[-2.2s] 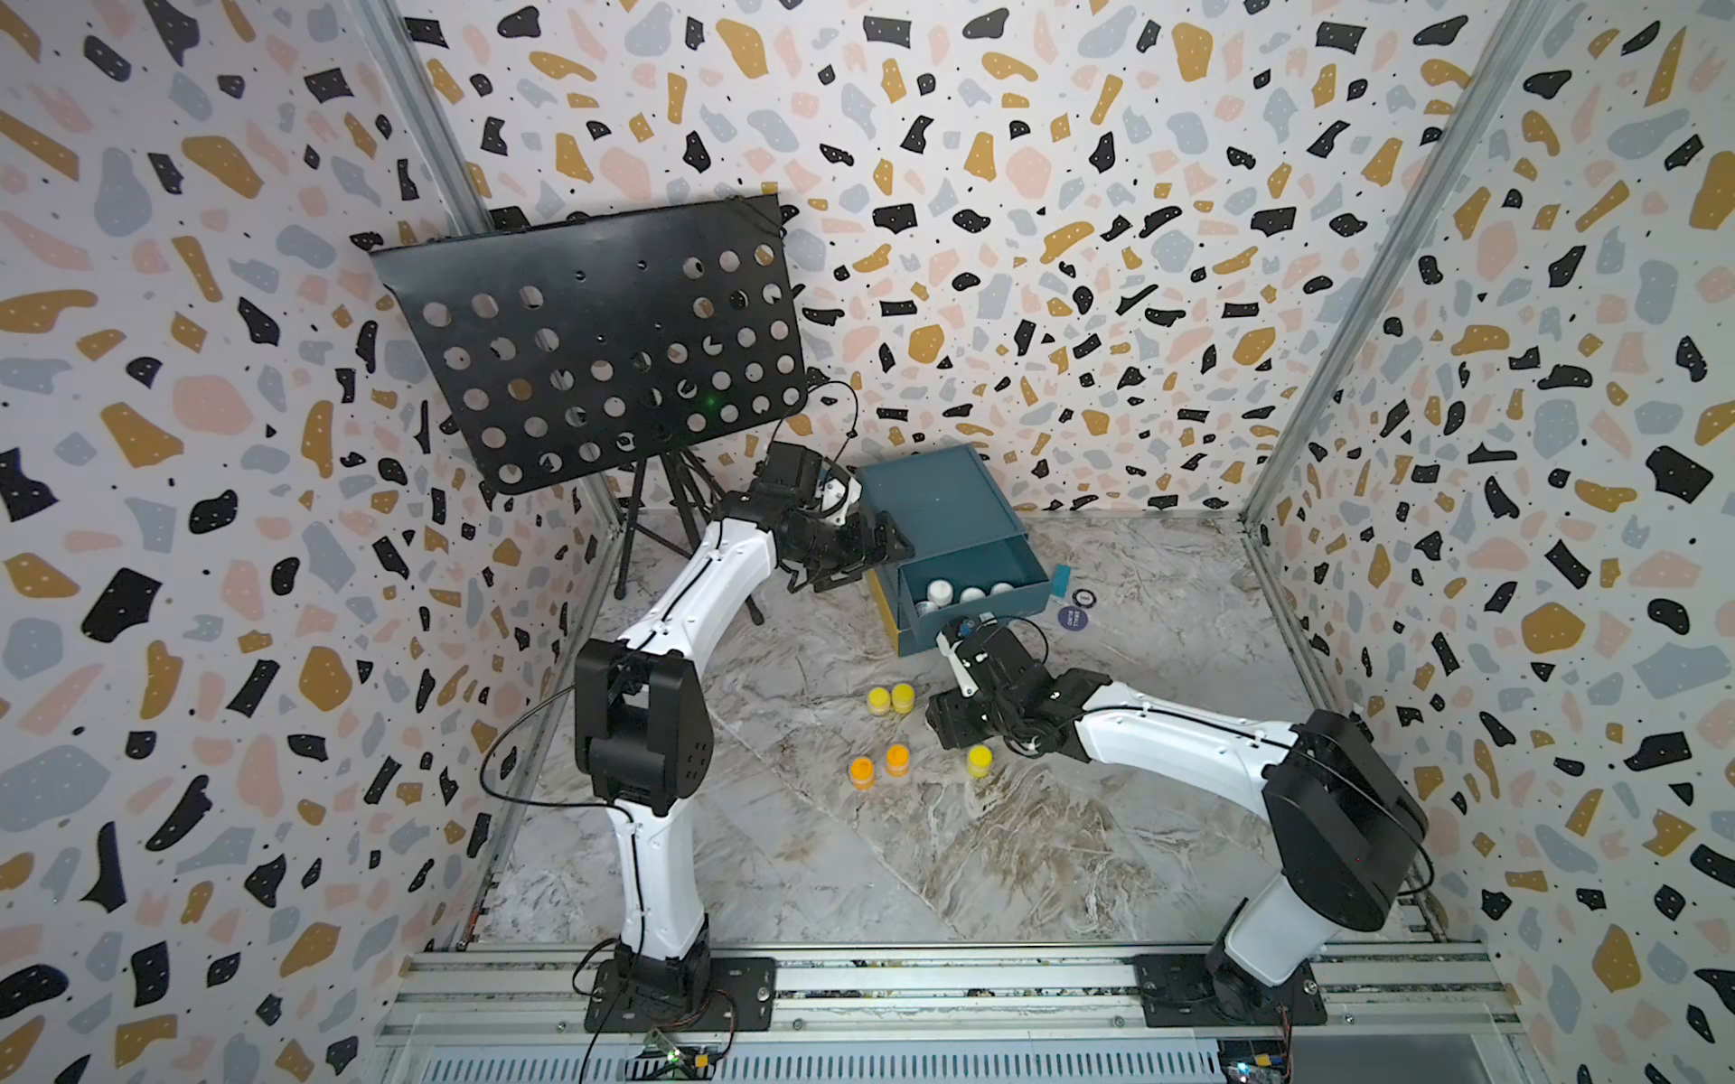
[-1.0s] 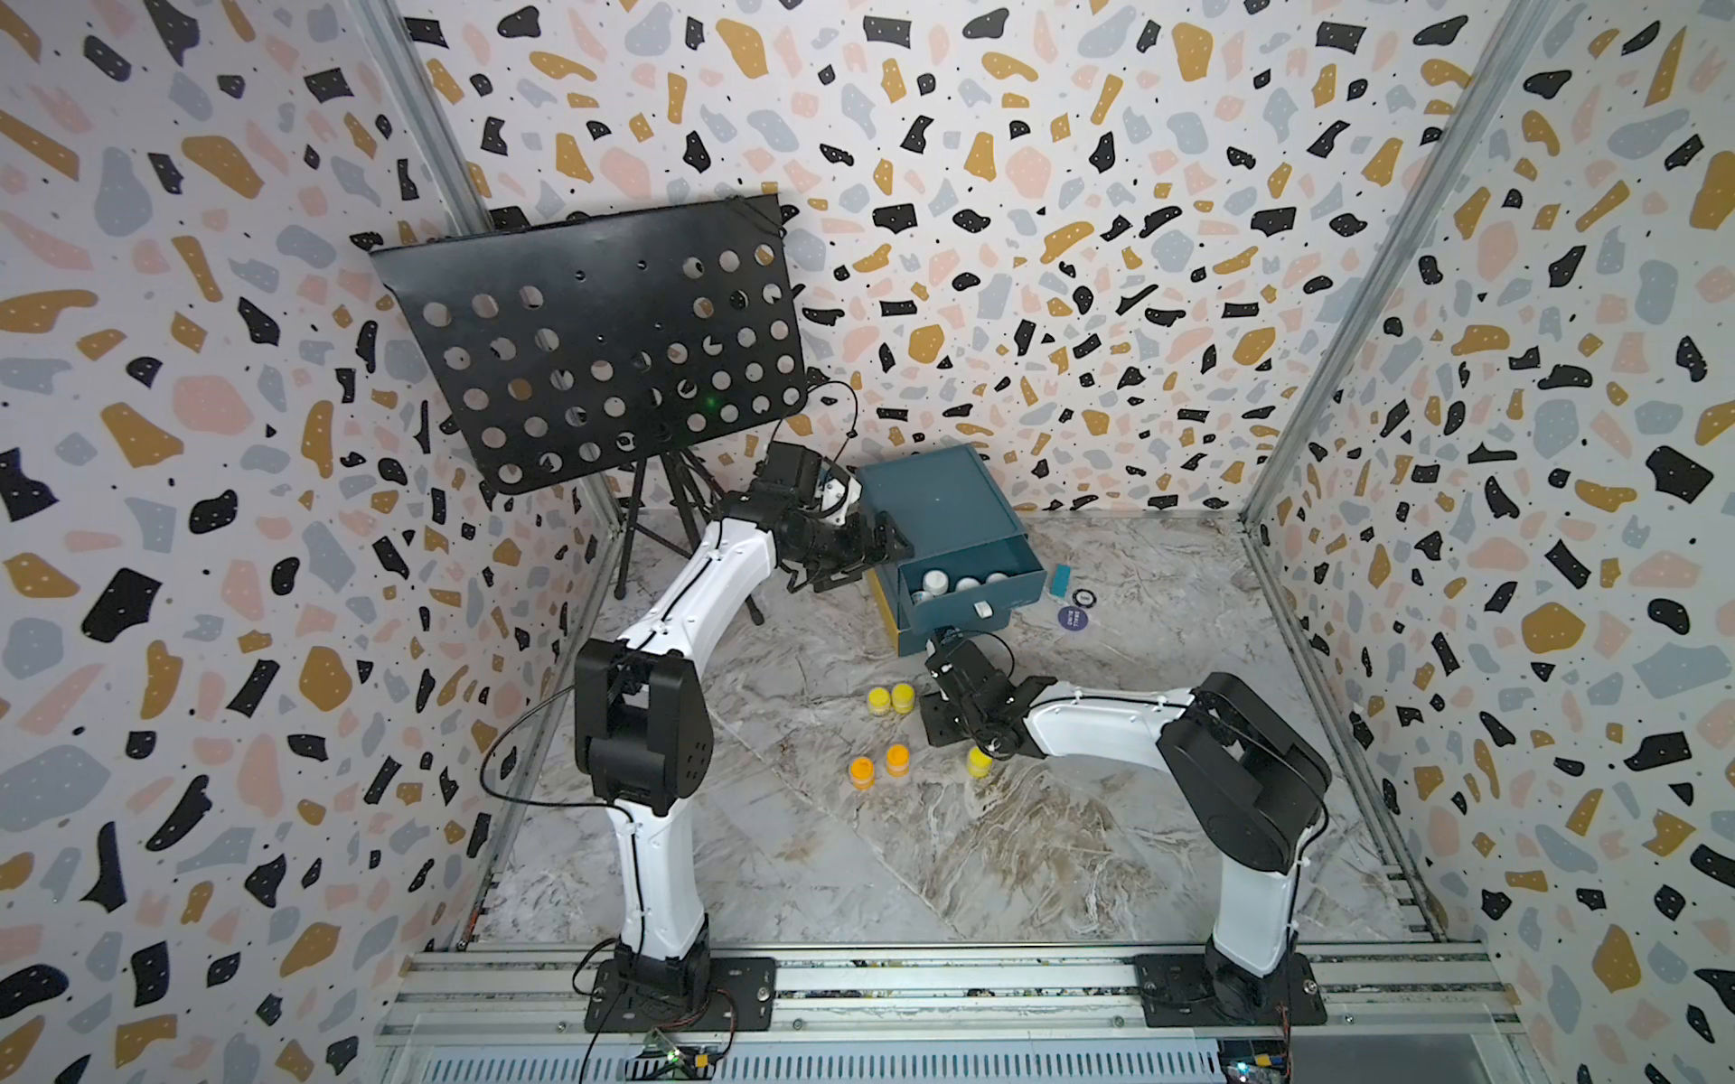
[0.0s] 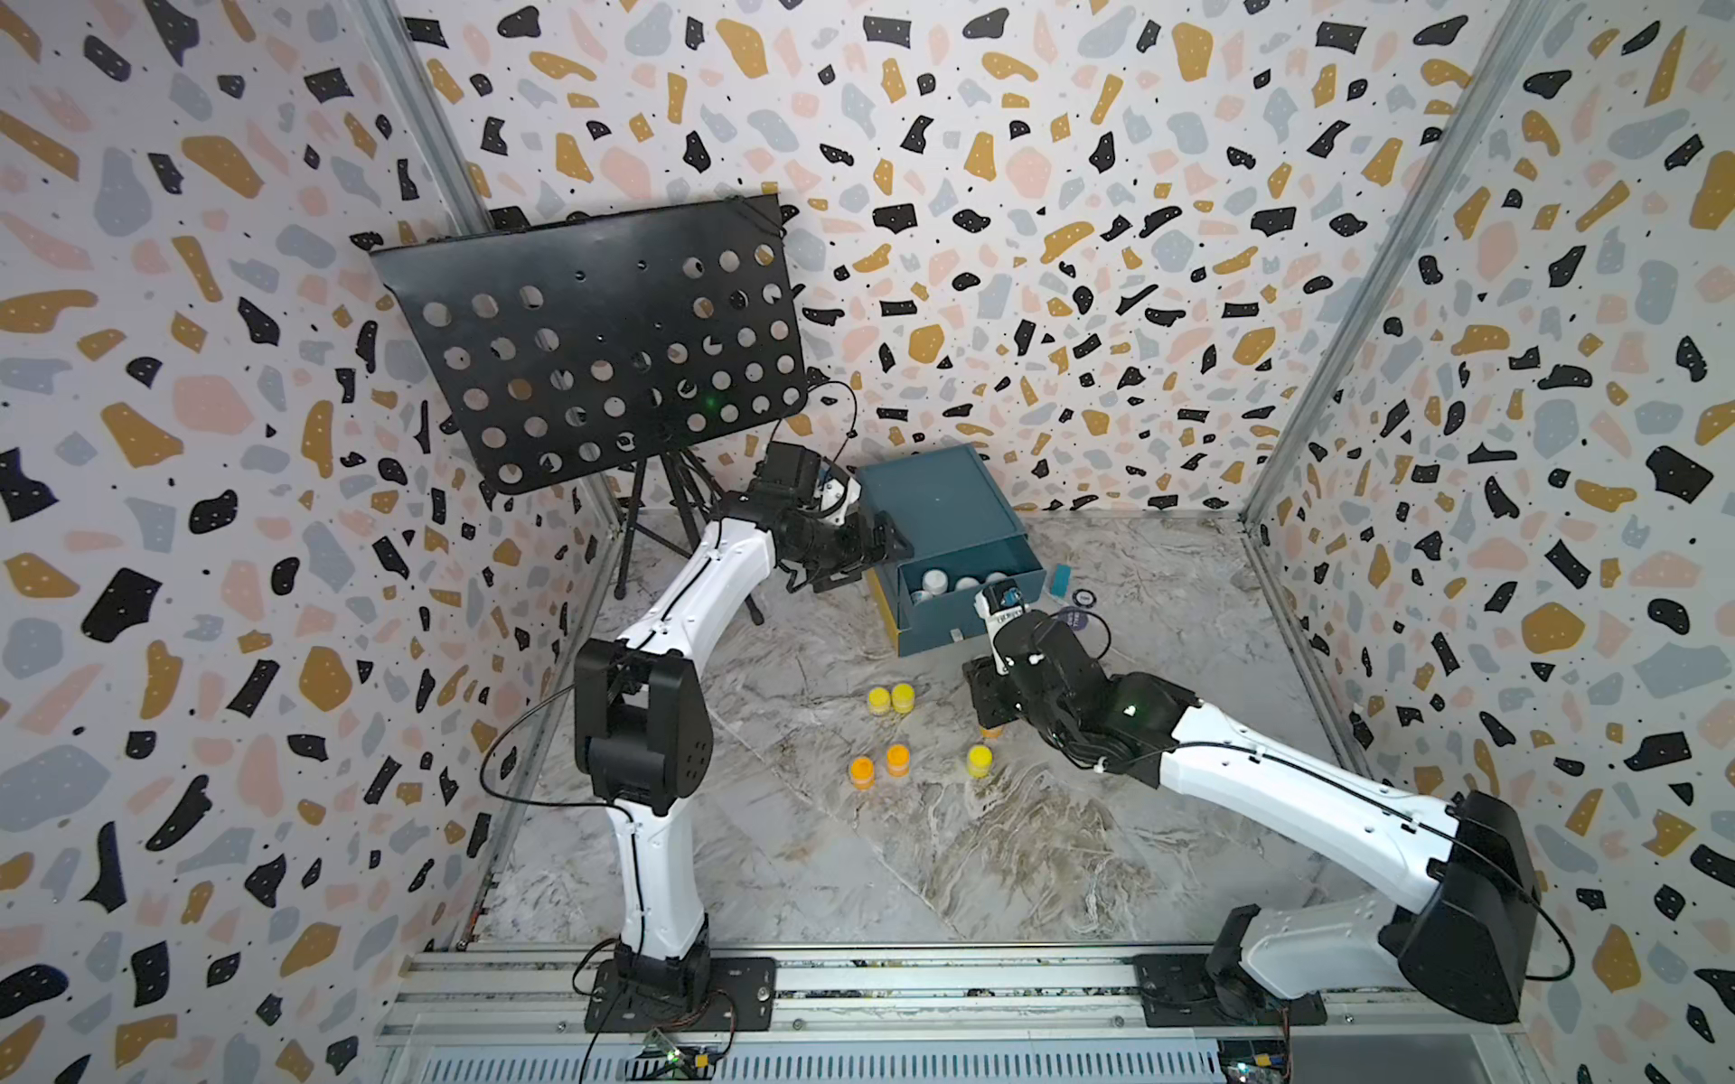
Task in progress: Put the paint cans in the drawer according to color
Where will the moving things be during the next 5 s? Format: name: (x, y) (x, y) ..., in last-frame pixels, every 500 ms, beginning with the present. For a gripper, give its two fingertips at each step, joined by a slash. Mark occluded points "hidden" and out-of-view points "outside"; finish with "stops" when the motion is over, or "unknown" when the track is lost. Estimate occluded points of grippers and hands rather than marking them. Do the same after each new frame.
right gripper: (979, 721)/(968, 686) (990, 604)/(982, 572) (951, 600)/(943, 570) (939, 603)/(929, 567) (997, 637)/(984, 597) (995, 637)/(985, 597) (974, 627)/(969, 589) (968, 603)/(963, 568) (991, 617)/(975, 579) (980, 631)/(967, 598) (968, 634)/(958, 607)

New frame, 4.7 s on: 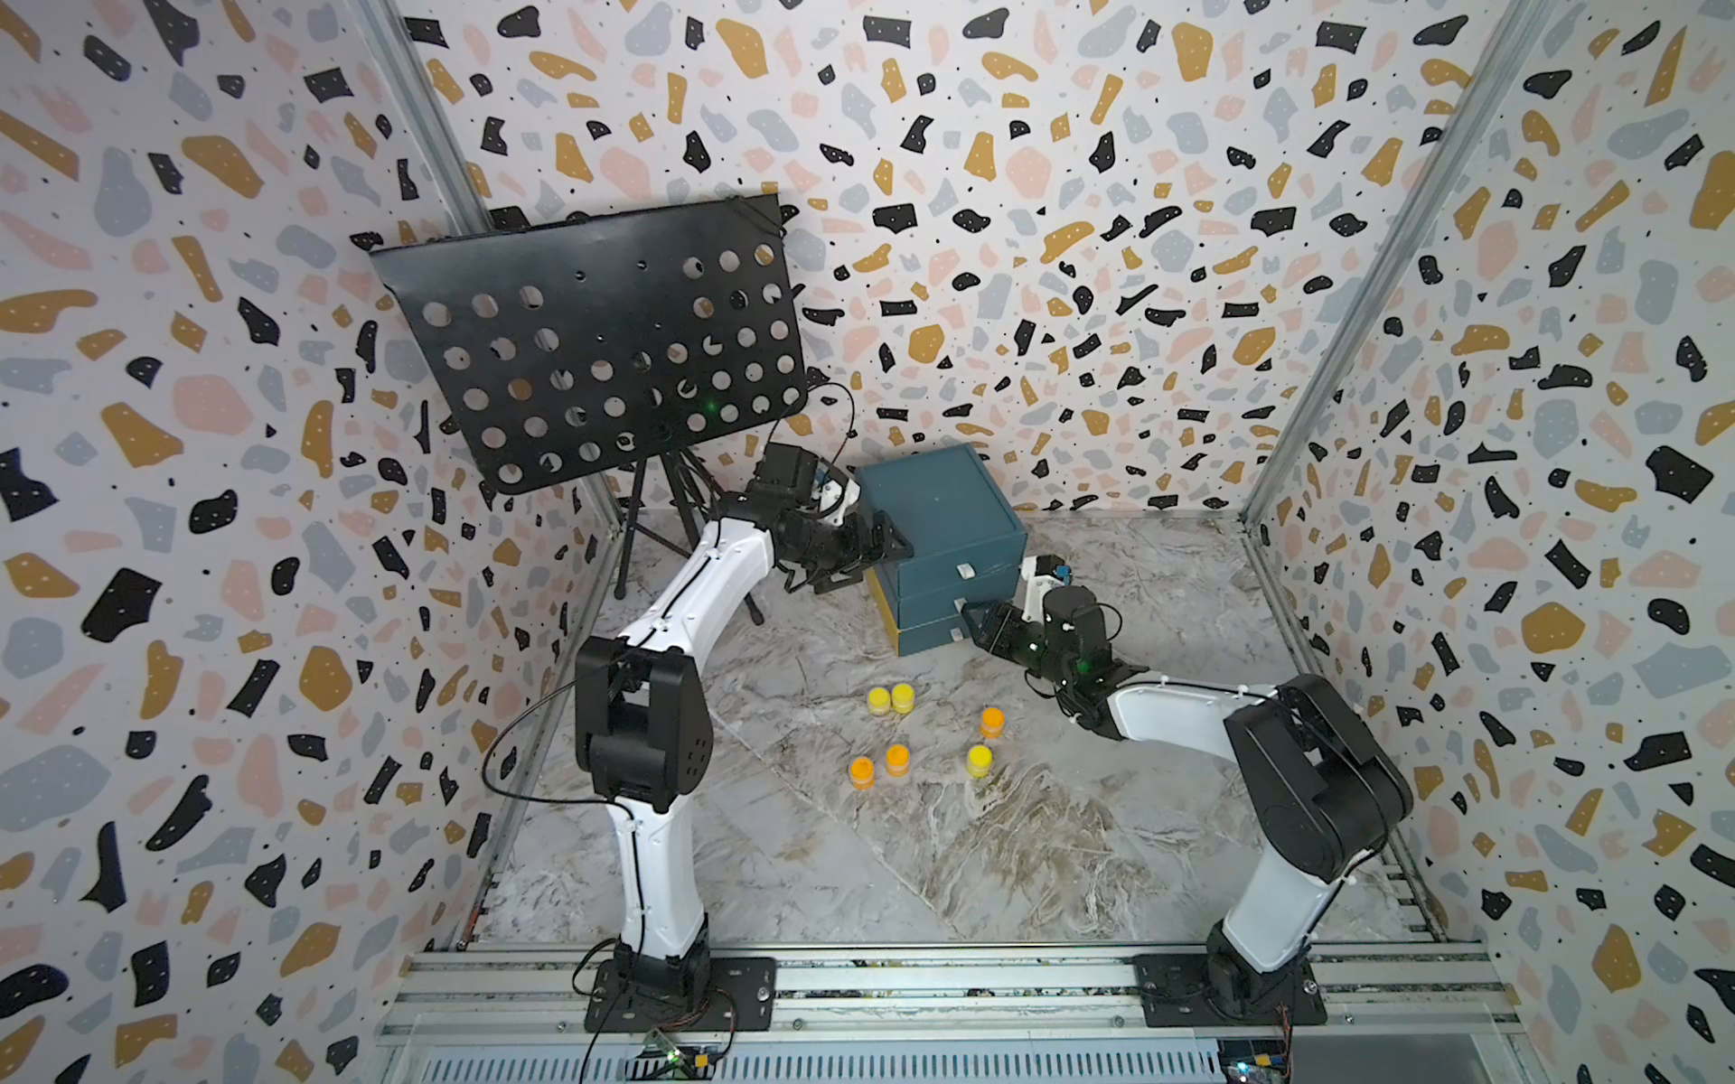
teal drawer with white tab: (951, 591) (951, 591) (952, 591) (960, 604) (970, 618) stops
left gripper: (911, 550)/(895, 526) (911, 550)/(895, 526) (911, 550)/(895, 526) (911, 550)/(895, 526) (911, 550)/(895, 526) (907, 548)/(891, 523) (888, 575)/(873, 551) (858, 641)/(846, 617) (850, 664)/(840, 640) stops
right gripper: (973, 637)/(962, 607) (969, 632)/(958, 605) (971, 626)/(960, 602) (978, 638)/(972, 622) (989, 661)/(981, 644) (1005, 684)/(992, 657) (1040, 730)/(1021, 693) (1035, 767)/(1018, 731) (992, 781)/(980, 744) (981, 779)/(970, 742) (985, 770)/(973, 732)

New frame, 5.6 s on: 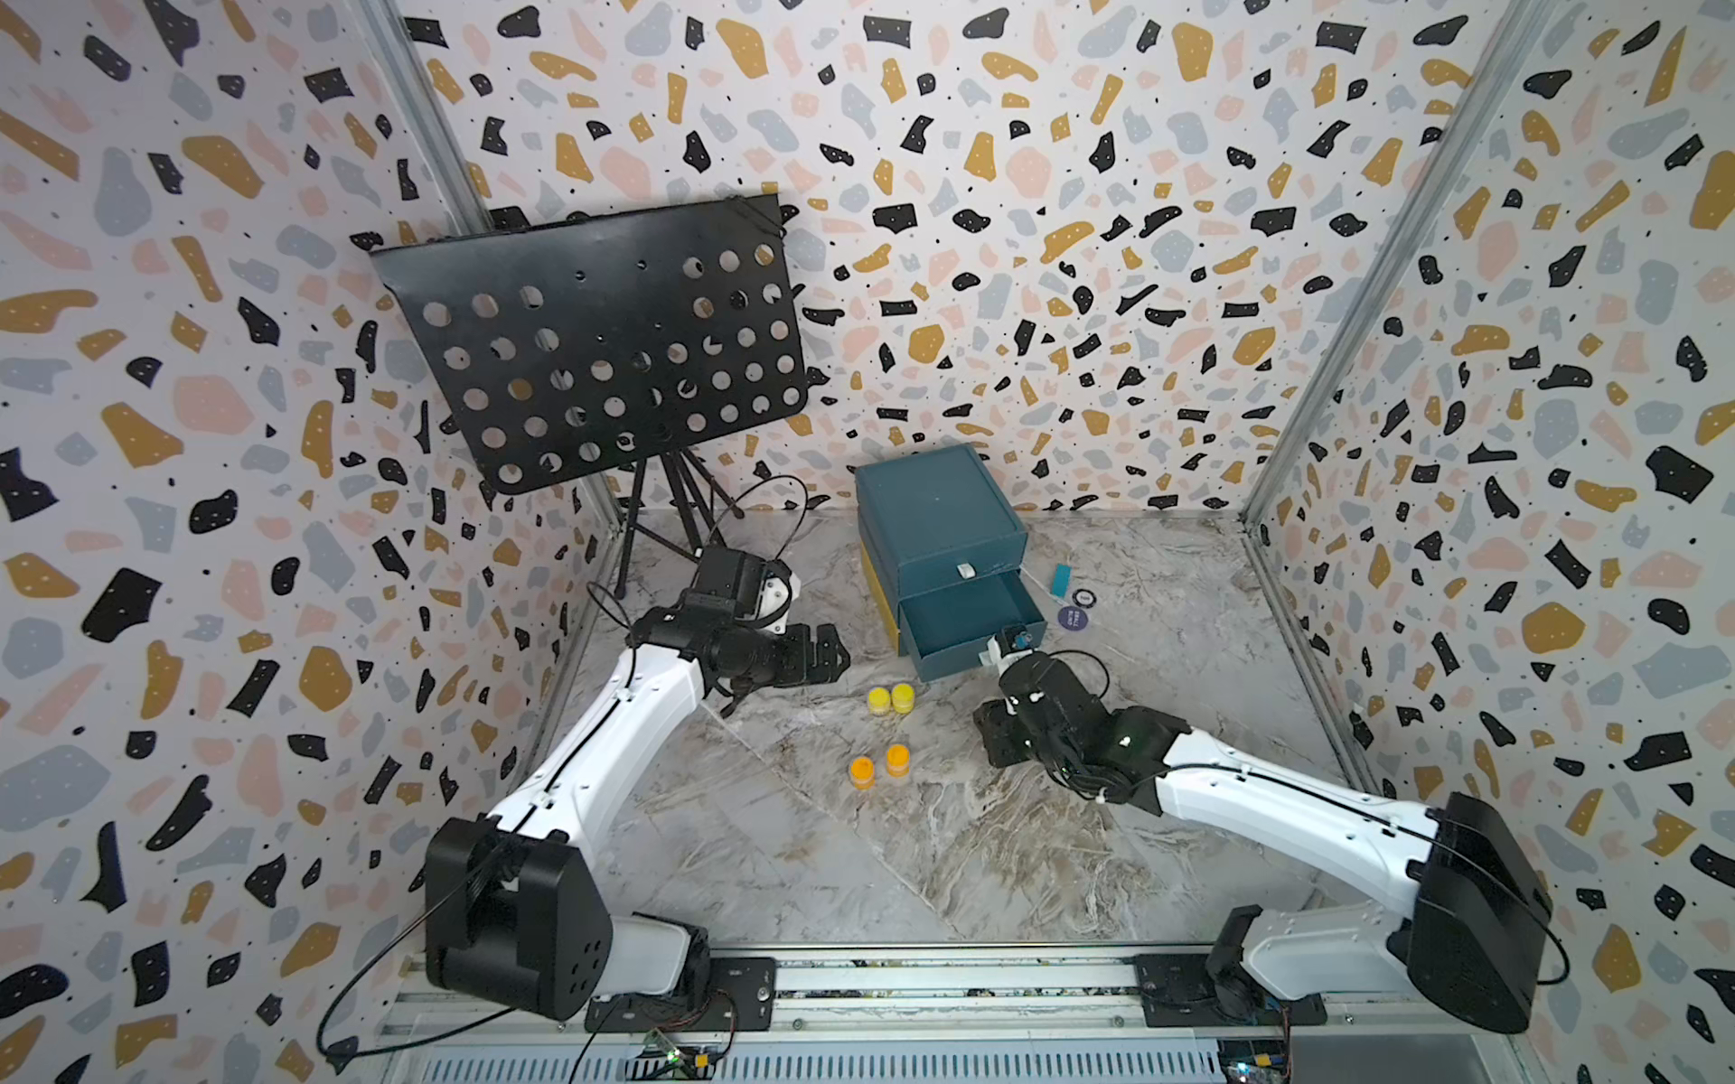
left gripper: (851, 664)/(840, 640) (851, 662)/(840, 638) (855, 660)/(842, 637) (861, 663)/(847, 641) (882, 605)/(867, 582) (904, 546)/(888, 521) (921, 532)/(904, 508) (921, 523)/(902, 501) (878, 515)/(857, 488) (862, 540)/(840, 513) (854, 537)/(832, 509)
right gripper: (989, 759)/(976, 721) (966, 676)/(956, 641) (939, 649)/(929, 616) (945, 657)/(932, 621) (963, 714)/(947, 674) (969, 761)/(951, 721) (947, 751)/(931, 713) (925, 743)/(910, 704) (886, 734)/(876, 694) (872, 730)/(864, 689) (864, 733)/(856, 693)

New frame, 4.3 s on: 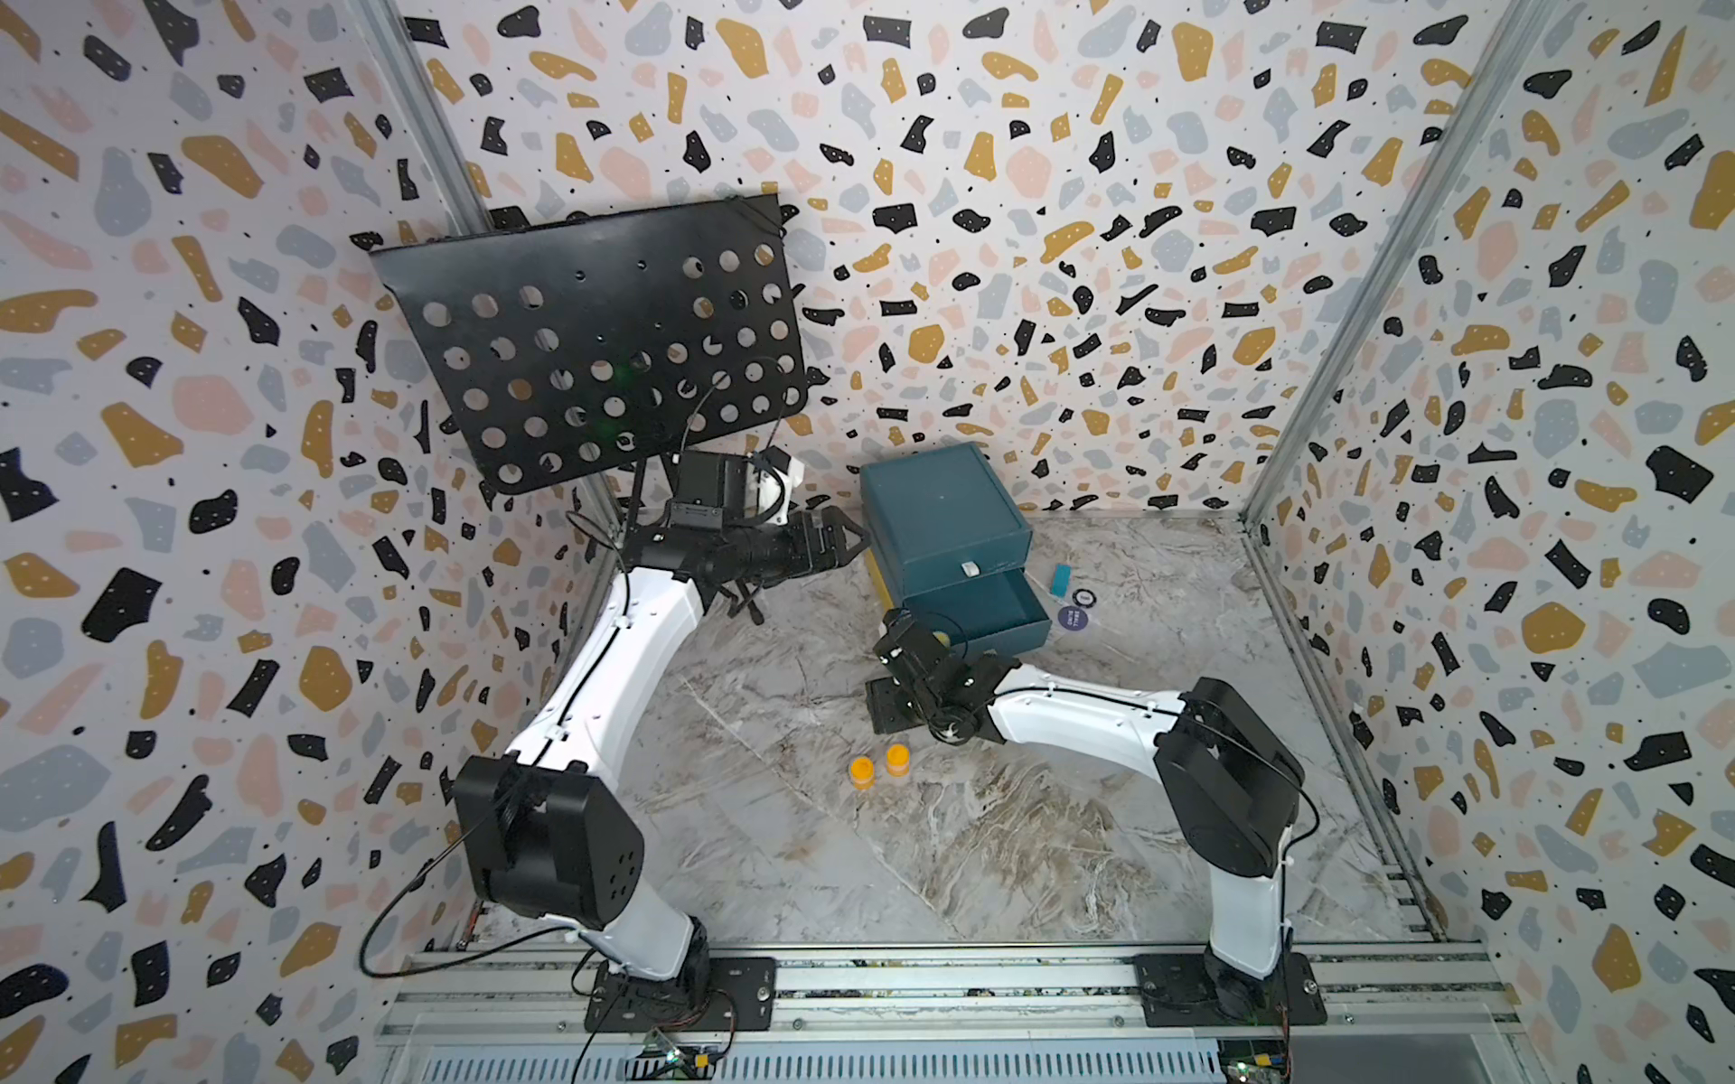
right gripper: (876, 729)/(867, 688) (867, 732)/(859, 691) (859, 734)/(851, 696) (851, 730)/(843, 693) (849, 721)/(840, 688) (849, 710)/(840, 675) (897, 677)/(886, 640) (987, 642)/(979, 607) (967, 641)/(959, 606) (956, 642)/(948, 608) (954, 648)/(946, 614)

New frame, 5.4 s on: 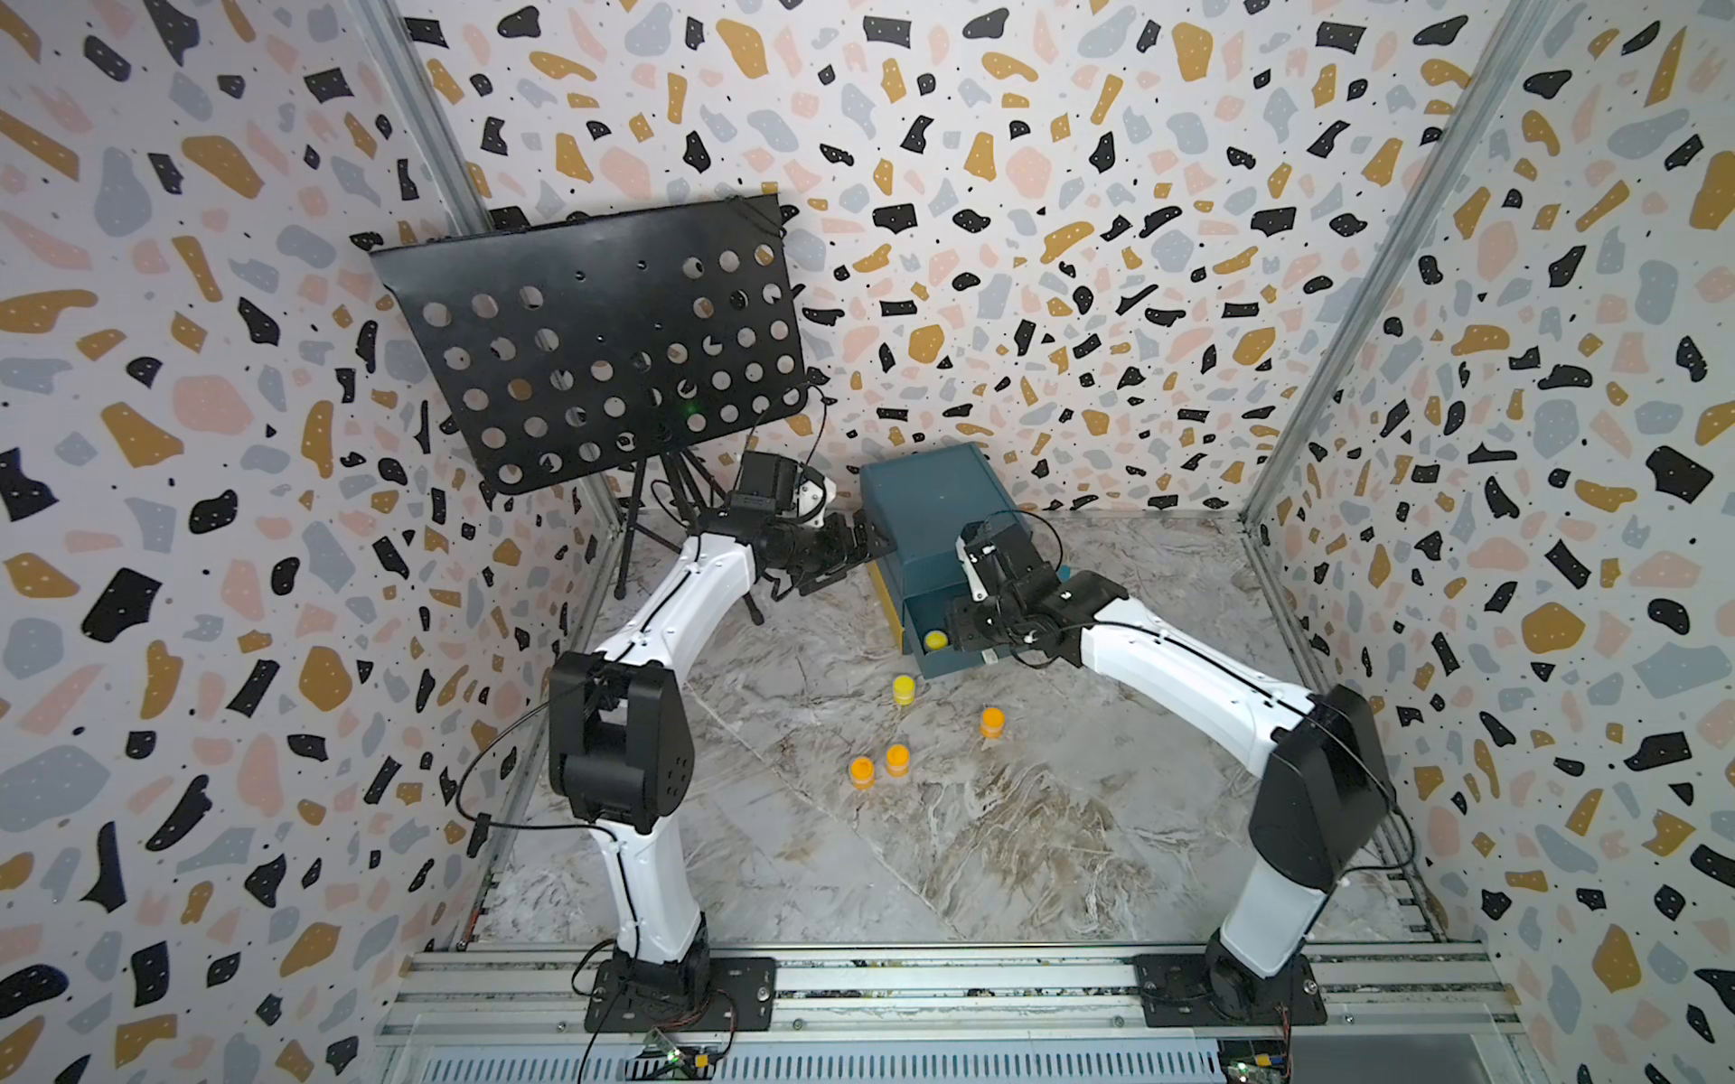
teal drawer with white tab: (960, 558) (960, 558) (960, 558) (960, 556) (960, 556) (961, 555) (972, 551) (1000, 542) stops
teal drawer with white tab: (976, 621) (976, 621) (976, 621) (972, 618) (971, 618) (972, 617) (985, 612) (1022, 602) stops
yellow paint can: (935, 640) (935, 640) (935, 640) (931, 637) (930, 637) (931, 636) (945, 633) (984, 629) stops
yellow paint can: hidden (965, 640) (965, 640) (961, 637) (960, 637) hidden (972, 633) (1009, 626) stops
left gripper: (892, 547)/(873, 523) (883, 556)/(862, 530) (872, 556)/(851, 529) (870, 556)/(846, 528) (875, 549)/(850, 522) (916, 558)/(896, 536) (954, 535)/(933, 511) (974, 531)/(953, 506) (913, 542)/(891, 517) (851, 553)/(830, 528) (851, 550)/(830, 526)
right gripper: (954, 650)/(946, 610) (918, 741)/(910, 698) (896, 750)/(890, 707) (879, 728)/(876, 687) (906, 719)/(901, 676) (964, 712)/(954, 667) (1006, 753)/(989, 704) (1008, 757)/(991, 709) (953, 736)/(941, 692) (897, 715)/(892, 675) (886, 713)/(881, 672)

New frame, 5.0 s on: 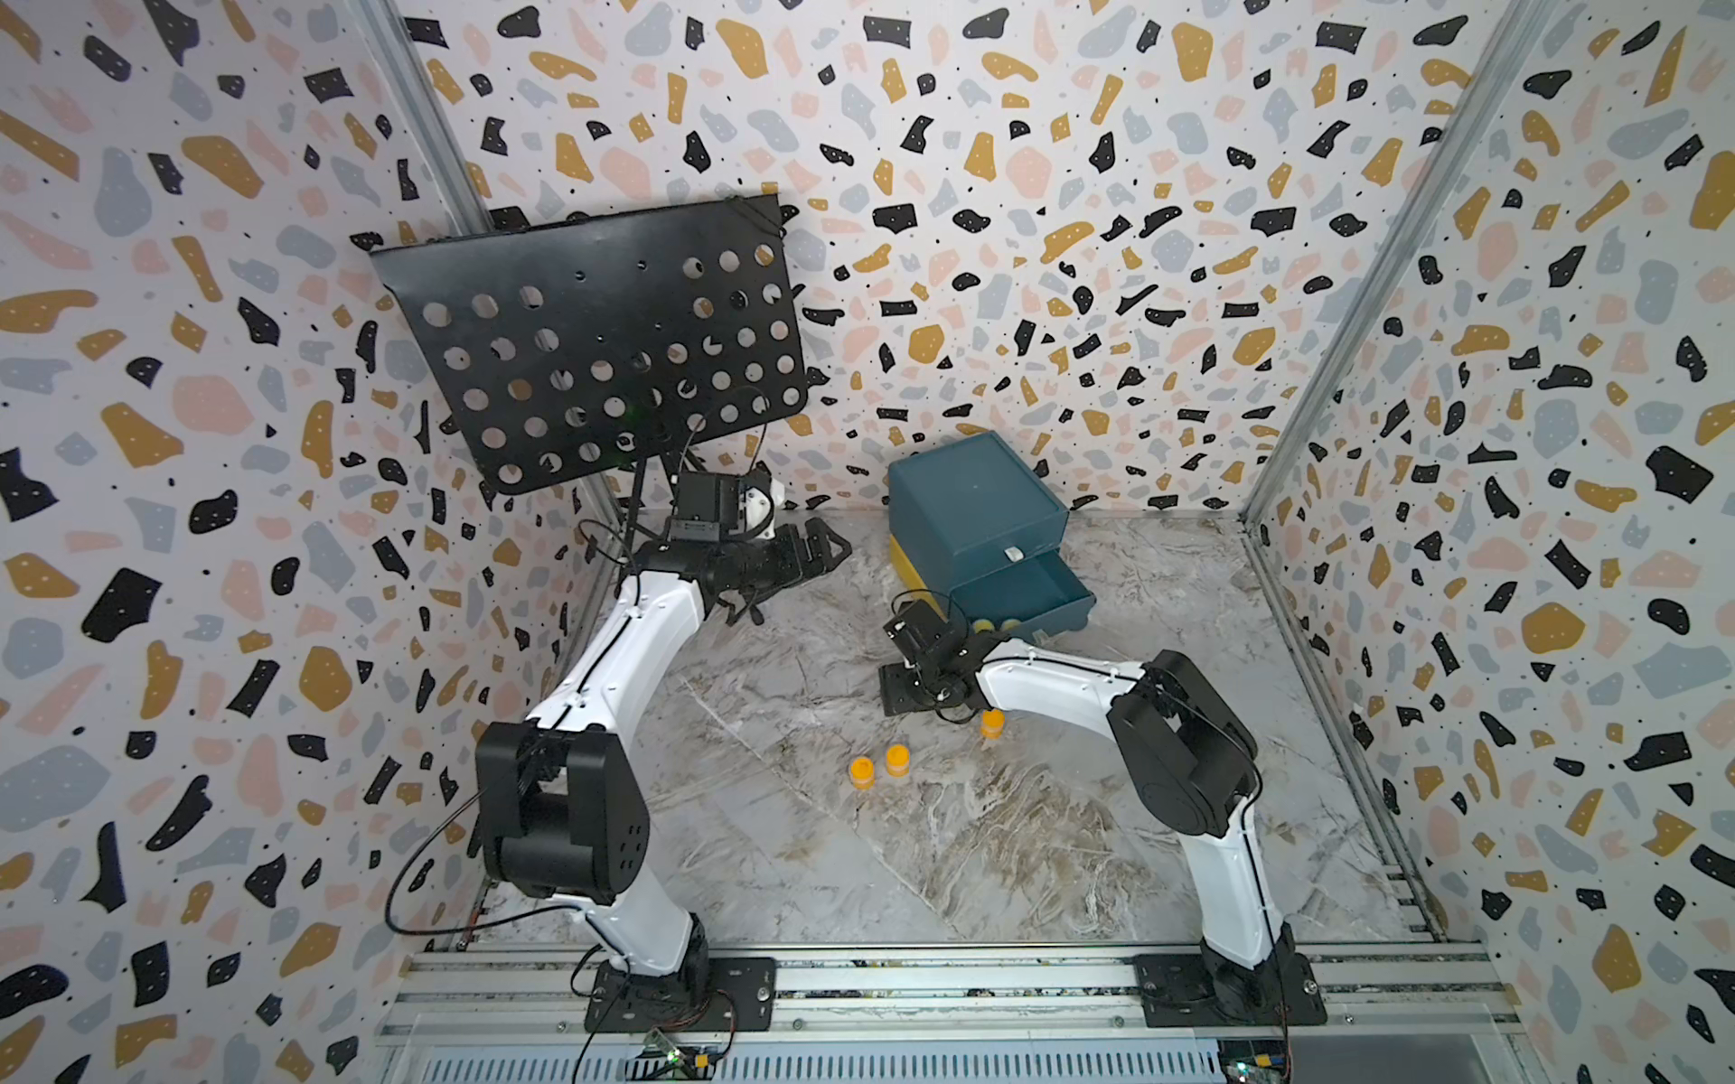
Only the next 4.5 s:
left gripper: (851, 550)/(830, 526) (851, 551)/(830, 527) (851, 553)/(830, 528) (851, 553)/(830, 528) (851, 553)/(830, 528) (860, 550)/(839, 525) (903, 534)/(884, 509) (946, 518)/(930, 493) (949, 528)/(933, 504) (943, 539)/(927, 515)
right gripper: (886, 713)/(881, 672) (891, 704)/(886, 665) (896, 695)/(891, 657) (898, 696)/(892, 659) (899, 699)/(892, 663) (910, 694)/(902, 659) (959, 653)/(953, 619) (1009, 612)/(1003, 580) (998, 621)/(989, 585) (1055, 642)/(1044, 602)

